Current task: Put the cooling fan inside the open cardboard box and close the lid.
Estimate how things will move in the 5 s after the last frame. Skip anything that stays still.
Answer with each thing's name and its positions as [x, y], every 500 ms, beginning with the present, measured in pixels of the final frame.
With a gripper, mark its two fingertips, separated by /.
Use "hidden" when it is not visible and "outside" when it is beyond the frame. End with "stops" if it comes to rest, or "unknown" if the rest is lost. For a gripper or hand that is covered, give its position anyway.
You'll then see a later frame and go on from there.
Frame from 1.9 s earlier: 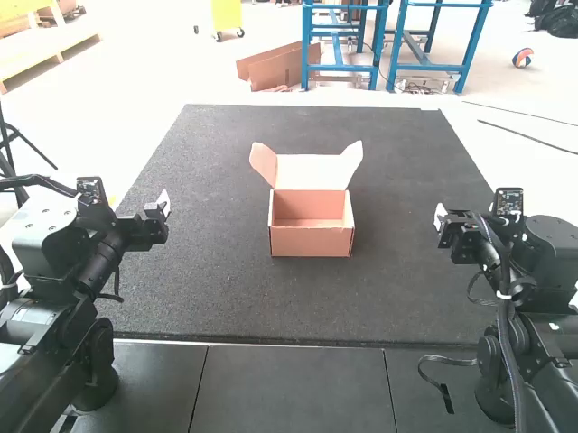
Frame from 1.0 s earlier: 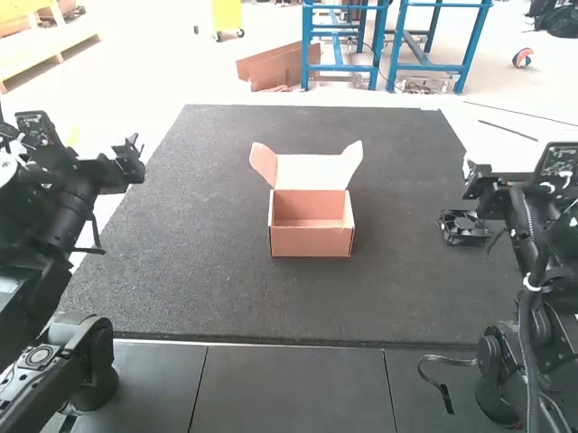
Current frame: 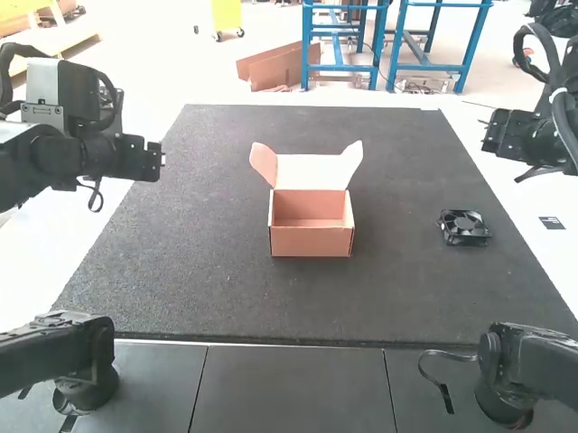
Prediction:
robot's left gripper: [109, 154]/[161, 159] [120, 142]/[171, 147] [138, 136]/[186, 139] [152, 141]/[198, 151] [152, 141]/[197, 151] [151, 141]/[197, 152] [151, 145]/[196, 156] [151, 147]/[196, 158] stops
robot's right gripper: [489, 140]/[544, 148] [478, 197]/[528, 198] [481, 221]/[526, 223] [498, 221]/[542, 223] [491, 225]/[532, 228] [484, 223]/[523, 227] [483, 219]/[521, 223] [480, 221]/[517, 227] [479, 222]/[515, 227] [482, 228]/[507, 232] [485, 228]/[485, 228]

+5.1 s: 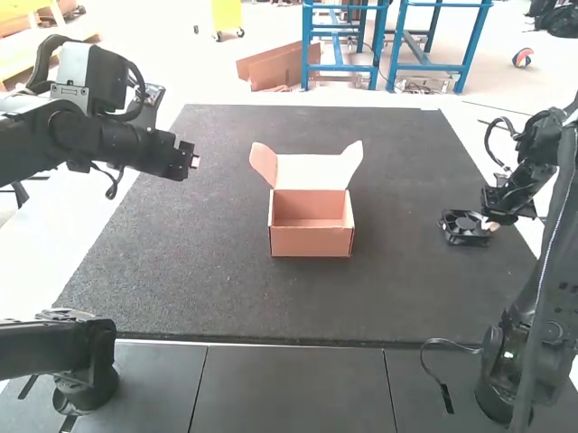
black cooling fan: [465, 227] [467, 201] [409, 174] [339, 152] [320, 169] [313, 187] [308, 211] [306, 223] stops
robot's left gripper: [152, 151]/[197, 162] [153, 140]/[198, 152] [153, 139]/[198, 152] [149, 137]/[195, 150] [142, 139]/[189, 152] [141, 143]/[189, 153] [141, 144]/[189, 153] [144, 144]/[191, 153] [159, 149]/[203, 158] [168, 137]/[211, 144] [185, 133]/[225, 138]
robot's right gripper: [484, 228]/[484, 228] [488, 203]/[488, 203] [460, 156]/[460, 156] [357, 156]/[357, 156] [343, 171]/[343, 171] [335, 188]/[335, 188] [330, 206]/[330, 206] [298, 163]/[333, 175] [345, 115]/[381, 131] [360, 127]/[397, 136] [351, 127]/[386, 132]

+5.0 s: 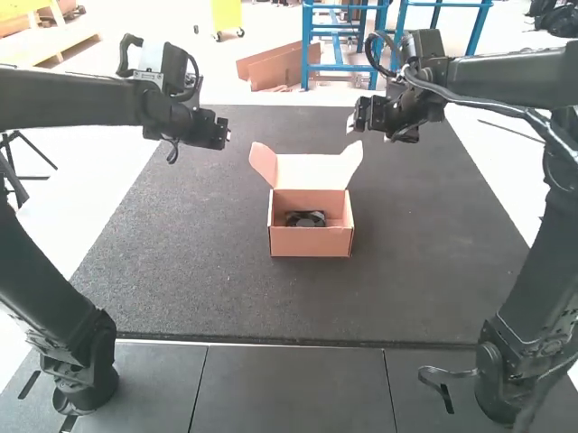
robot's left gripper: [186, 132]/[226, 137] [198, 137]/[236, 142] [219, 138]/[255, 145] [215, 128]/[252, 134] [207, 135]/[244, 143] [232, 139]/[267, 145] [234, 139]/[269, 145] [234, 142]/[268, 147] [233, 140]/[268, 146] [233, 140]/[268, 145] [233, 133]/[268, 138]
robot's right gripper: [350, 128]/[385, 134] [337, 134]/[369, 141] [334, 138]/[364, 146] [333, 141]/[362, 148] [332, 134]/[361, 142] [341, 134]/[367, 142] [348, 139]/[359, 142] [352, 142]/[355, 143] [354, 143]/[354, 143] stops

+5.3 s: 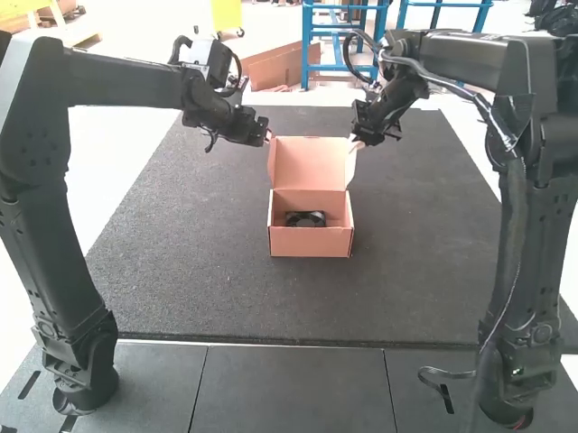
cardboard box with hinged lid: [311, 197] [311, 196] [311, 196] [311, 198] [311, 201] [311, 205] [311, 210] stops
robot's left gripper: [233, 133]/[268, 138] [233, 135]/[268, 140] [243, 151]/[278, 155] [240, 157]/[275, 161] [238, 166]/[273, 171] [246, 171]/[280, 175] [242, 170]/[276, 175] [238, 142]/[274, 147] [238, 134]/[275, 139] [260, 136]/[296, 142] [264, 156]/[298, 163]
robot's right gripper: [350, 149]/[350, 149] [349, 155]/[349, 155] [352, 163]/[352, 163] [349, 172]/[349, 172] [347, 185]/[347, 185] [346, 197]/[346, 197] [351, 211]/[351, 211] [337, 207]/[371, 211] [368, 137]/[404, 142] [405, 138]/[446, 141] [396, 140]/[435, 143]

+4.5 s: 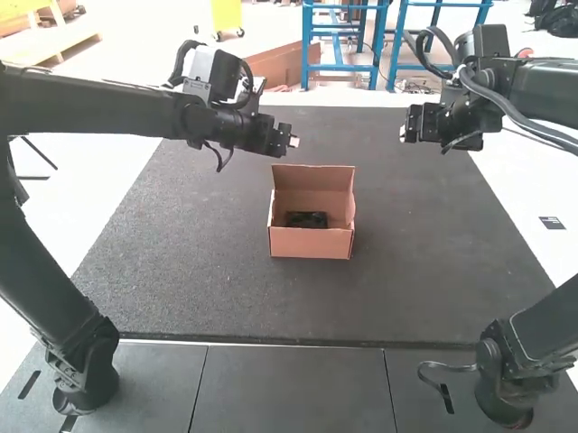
cardboard box with hinged lid: [311, 212] [311, 213] [311, 222] stops
robot's left gripper: [260, 136]/[296, 142] [264, 156]/[298, 163] [270, 175]/[304, 186] [265, 198]/[297, 211] [260, 196]/[293, 211] [237, 92]/[277, 101] [207, 62]/[253, 71] [169, 107]/[217, 119] [151, 149]/[197, 160] [152, 171]/[197, 179] [102, 179]/[153, 177]
robot's right gripper: [405, 138]/[446, 141] [396, 140]/[435, 143] [392, 142]/[431, 146] [392, 144]/[431, 147] [393, 146]/[431, 148] [392, 145]/[431, 147] [401, 103]/[442, 102] [417, 132]/[461, 133] [438, 149]/[487, 148] [440, 187]/[488, 187] [454, 180]/[505, 181]

